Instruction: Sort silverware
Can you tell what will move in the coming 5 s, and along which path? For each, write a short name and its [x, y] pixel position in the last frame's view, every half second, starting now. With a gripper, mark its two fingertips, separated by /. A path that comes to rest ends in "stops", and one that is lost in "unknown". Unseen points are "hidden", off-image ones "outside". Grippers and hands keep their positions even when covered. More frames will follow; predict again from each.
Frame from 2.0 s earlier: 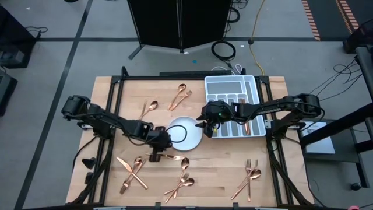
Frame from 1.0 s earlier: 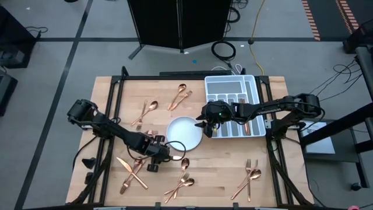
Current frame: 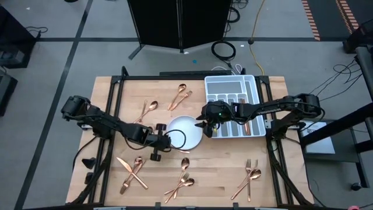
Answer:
copper knife: [171, 148] [171, 147] hidden hidden [160, 154] [166, 158] [163, 158] stops
robot's left gripper: [168, 144]/[168, 145] [165, 139]/[164, 143] [165, 140]/[164, 144] [162, 152]/[162, 153] [163, 156]/[163, 156] [165, 146]/[165, 146] [153, 152]/[153, 152] [149, 156]/[149, 156] stops
robot's right gripper: [195, 124]/[196, 119] [195, 124]/[196, 119] [195, 124]/[196, 119] [195, 124]/[196, 119] [191, 133]/[191, 127] [184, 151]/[184, 145] [170, 159]/[170, 154] [165, 156]/[166, 150] stops

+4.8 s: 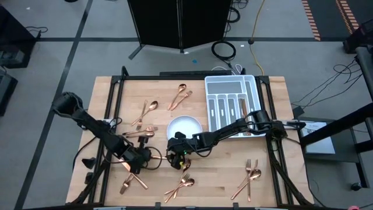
copper knife: [161, 157] [161, 158] [162, 157] [162, 156] [161, 156] [160, 157] [160, 157] [161, 157] [161, 156] [162, 156] [168, 150]
robot's left gripper: [150, 157]/[150, 157] [150, 157]/[150, 157] [148, 158]/[148, 158] [148, 159]/[148, 159] [150, 159]/[150, 159] [147, 156]/[147, 156] [147, 155]/[147, 155] [147, 155]/[147, 155] [147, 155]/[147, 155] [148, 154]/[148, 154] [149, 146]/[149, 149]
robot's right gripper: [165, 156]/[166, 150] [166, 157]/[167, 151] [167, 160]/[168, 154] [169, 157]/[170, 154] [170, 156]/[170, 156] [165, 157]/[165, 157] [165, 158]/[165, 158] [165, 161]/[166, 155] [167, 158]/[168, 153] [170, 156]/[170, 155] [166, 155]/[166, 154]

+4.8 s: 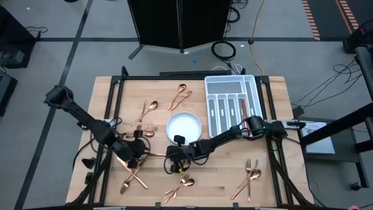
copper knife: [163, 155] [175, 141] [188, 128] [224, 114] hidden hidden hidden [245, 117] stops
robot's left gripper: [150, 151]/[149, 153] [147, 144]/[147, 147] [149, 144]/[148, 147] [152, 135]/[152, 137] [155, 124]/[155, 127] [156, 113]/[156, 116] [158, 115]/[158, 118] [161, 111]/[162, 114] [162, 112]/[162, 115] [162, 112]/[162, 115] [162, 115]/[163, 118]
robot's right gripper: [167, 155]/[167, 155] [165, 148]/[165, 148] [191, 126]/[191, 126] [228, 112]/[228, 112] [239, 103]/[239, 103] [247, 109]/[246, 109] [252, 115]/[251, 115] [246, 117]/[245, 117] [245, 115]/[241, 114] [243, 107]/[238, 106] [215, 112]/[214, 107]

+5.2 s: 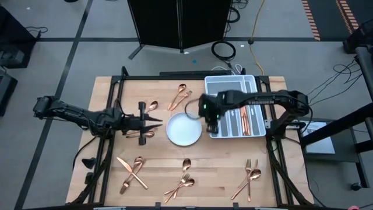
robot's left gripper: [163, 122]/[163, 125] [167, 131]/[167, 134] [166, 140]/[165, 142] [151, 138]/[151, 140] [135, 156]/[135, 158] [138, 170]/[137, 173] [137, 180]/[136, 182] [138, 177]/[134, 181] [140, 174]/[135, 180] [137, 176]/[135, 178] [137, 177]/[136, 178]
robot's right gripper: [207, 126]/[207, 122] [214, 155]/[217, 151] [223, 160]/[228, 157] [205, 155]/[209, 151] [192, 166]/[194, 161] [185, 164]/[186, 158] [179, 160]/[180, 155] stops

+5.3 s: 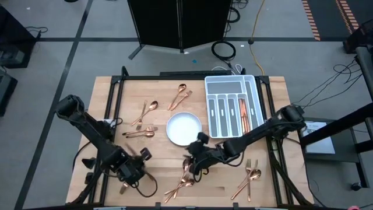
copper knife: [140, 162] [167, 135] [190, 114] [209, 103] [230, 102] [238, 110] [243, 116] stops
robot's left gripper: [144, 166]/[144, 167] [172, 140]/[172, 140] [192, 116]/[192, 116] [216, 108]/[215, 108] [238, 106]/[237, 106] [245, 115]/[245, 116] [243, 122]/[243, 122] [243, 121]/[241, 121] [244, 120]/[241, 120] [244, 114]/[241, 116] [205, 101]/[204, 105]
robot's right gripper: [184, 154]/[186, 149] [208, 135]/[212, 130] [224, 118]/[228, 115] [230, 107]/[233, 103] [246, 101]/[250, 98] stops

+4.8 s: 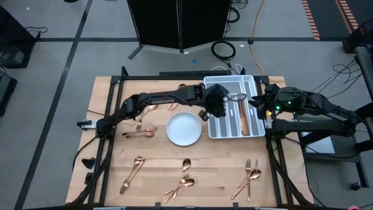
copper spoon: [142, 135] [142, 135] [142, 135] [142, 135] [142, 135] [142, 135] [142, 135] [142, 135] [142, 135] [149, 134] [171, 134]
robot's left gripper: [222, 104]/[220, 107] [184, 106]/[184, 111] [168, 113]/[169, 118] [152, 124]/[154, 128] [141, 126]/[143, 130] [144, 132]/[145, 136] [141, 132]/[142, 136] [142, 135]/[142, 136] [143, 135]/[143, 135] [152, 138]/[152, 138] [180, 136]/[180, 136]
robot's right gripper: [248, 102]/[251, 98] [248, 101]/[251, 97] [224, 112]/[226, 109] [216, 126]/[217, 122] [212, 135]/[213, 130] [211, 138]/[212, 133] [211, 138]/[212, 133] [211, 138]/[212, 133] [211, 138]/[212, 134] [211, 138]/[212, 133] [206, 136]/[207, 131]

